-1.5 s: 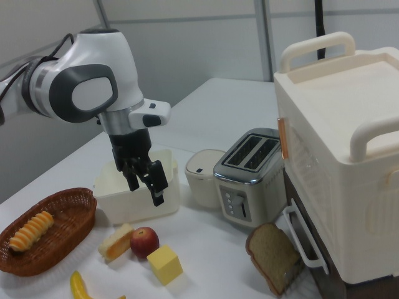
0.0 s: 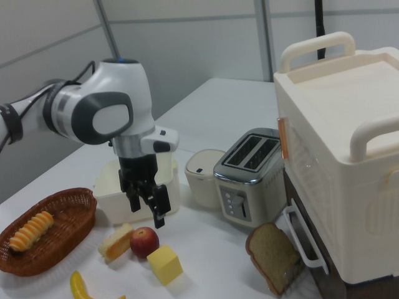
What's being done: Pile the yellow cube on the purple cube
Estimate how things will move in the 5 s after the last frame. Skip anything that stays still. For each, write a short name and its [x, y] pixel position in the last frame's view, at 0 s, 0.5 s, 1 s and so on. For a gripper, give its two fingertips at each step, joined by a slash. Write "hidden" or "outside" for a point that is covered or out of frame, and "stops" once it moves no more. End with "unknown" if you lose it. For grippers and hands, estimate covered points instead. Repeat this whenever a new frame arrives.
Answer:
yellow cube: [165, 265] [165, 265] [166, 264] [168, 265] [175, 267] [193, 263] [213, 257] hidden hidden hidden hidden
gripper: [160, 226]/[138, 211] [160, 243]/[141, 227] [160, 264]/[142, 249] [173, 273]/[155, 259] [181, 283]/[166, 272] [189, 274]/[177, 265] [229, 286]/[213, 273] outside outside outside outside

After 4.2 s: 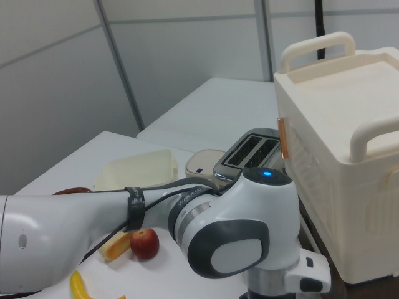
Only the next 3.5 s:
gripper: outside outside outside [232, 275]/[200, 254] [175, 212]/[150, 196] [167, 208]/[144, 191] stops

